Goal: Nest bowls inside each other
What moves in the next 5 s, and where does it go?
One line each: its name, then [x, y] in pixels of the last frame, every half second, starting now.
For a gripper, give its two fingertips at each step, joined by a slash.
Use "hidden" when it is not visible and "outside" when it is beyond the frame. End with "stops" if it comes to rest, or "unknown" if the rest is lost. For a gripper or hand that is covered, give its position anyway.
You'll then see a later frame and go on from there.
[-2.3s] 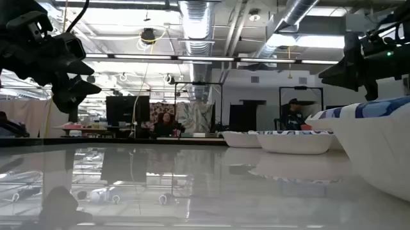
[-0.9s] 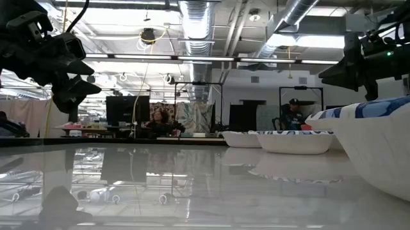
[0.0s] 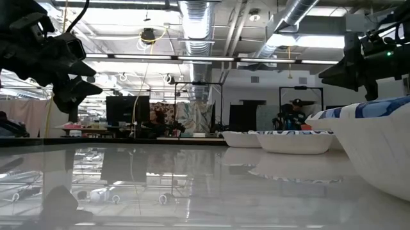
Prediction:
robot's left gripper: [100, 89]/[95, 74] [104, 96]/[104, 80] [107, 95]/[108, 81] [110, 94]/[114, 81] [112, 88]/[116, 75] [118, 51]/[117, 34] [117, 17]/outside outside outside [158, 4]/outside [159, 5]/outside
robot's right gripper: [317, 81]/[320, 86] [317, 81]/[320, 86] [317, 82]/[320, 86] [316, 80]/[319, 85] [314, 78]/[317, 84] [322, 27]/[320, 35] outside/[331, 2] [325, 2]/[326, 9] [326, 40]/[328, 47] [380, 72]/[380, 75] [383, 84]/[370, 88]

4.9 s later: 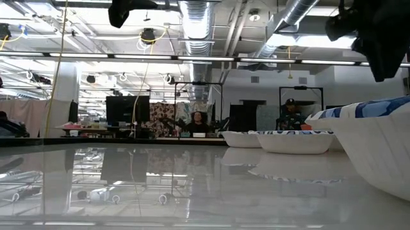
blue-patterned paper bowl: hidden hidden hidden hidden hidden hidden hidden [378, 45] [372, 26] [379, 17] [379, 25]
robot's left gripper: [159, 5]/outside [156, 11]/outside [155, 15]/outside [153, 21]/[155, 6] [152, 22]/[155, 7] [152, 22]/[155, 8] [152, 22]/[155, 8] [152, 22]/[155, 8] [152, 23]/[155, 8] [150, 26]/[153, 11] [148, 29]/[152, 15]
robot's right gripper: [390, 84]/[379, 86] [368, 86]/[353, 90] [396, 121]/[374, 123] [387, 132]/[363, 133] [405, 161]/[383, 159] [403, 151]/[401, 151] [382, 118]/[381, 118] [392, 82]/[391, 82] [374, 53]/[373, 54] [394, 41]/[393, 43] [361, 70]/[360, 72]

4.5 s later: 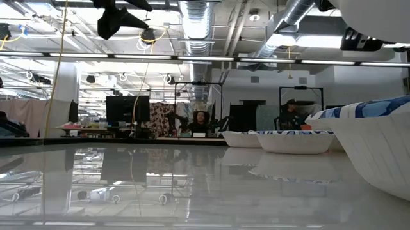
blue-patterned paper bowl: [379, 144] [379, 144] [379, 144] [380, 135] [381, 110] [382, 116] [382, 143] stops
blue-patterned paper bowl: [379, 17] [379, 25] [379, 33] [379, 41] [380, 46] [379, 65] [375, 93] [374, 79] [375, 124] stops
robot's left gripper: [150, 26]/[153, 11] [148, 29]/[152, 15] [148, 31]/[153, 17] [148, 32]/[153, 18] [148, 32]/[153, 18] [148, 32]/[153, 19] [147, 33]/[152, 20] [147, 33]/[152, 20] [147, 33]/[152, 20] [153, 12]/outside outside
robot's right gripper: [394, 41]/[393, 43] [361, 70]/[360, 72] [404, 83]/[402, 85] [409, 95]/[406, 96] outside outside/[405, 125] outside/[405, 126] outside/[378, 92] [404, 69]/[366, 83] outside outside

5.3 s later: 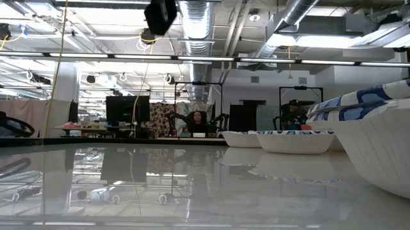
robot's right gripper: outside outside outside outside outside outside outside outside [365, 77]/[368, 78] [351, 85]/[364, 87] [334, 90]/[356, 91]

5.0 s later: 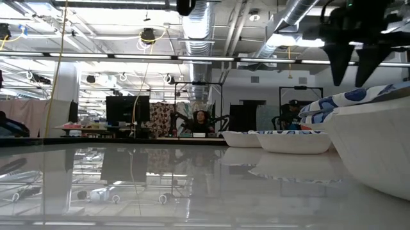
blue-patterned paper bowl: [295, 142] [295, 142] [295, 142] [295, 142] [296, 141] [298, 136] [292, 136] [280, 111] [292, 90] [304, 66] [313, 28]
robot's right gripper: [334, 90]/[356, 91] [322, 81]/[340, 91] [330, 112]/[349, 123] [326, 127]/[346, 135] [318, 141]/[338, 151] [325, 146]/[334, 151] [322, 145]/[324, 145] [302, 112]/[303, 113] [309, 96]/[310, 97] [332, 91]/[333, 92] [342, 45]/[343, 47]

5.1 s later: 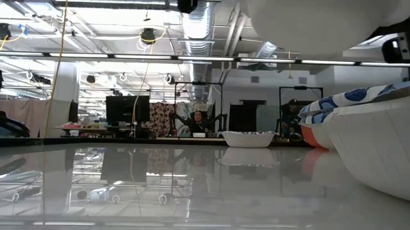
blue-patterned paper bowl: [315, 20] [343, 26] [356, 35] [361, 46] [362, 49] [362, 49] [363, 50] [372, 45] [370, 67] [368, 89] [367, 107]
robot's right gripper: [352, 41]/[352, 43] outside outside outside outside outside outside outside outside outside outside

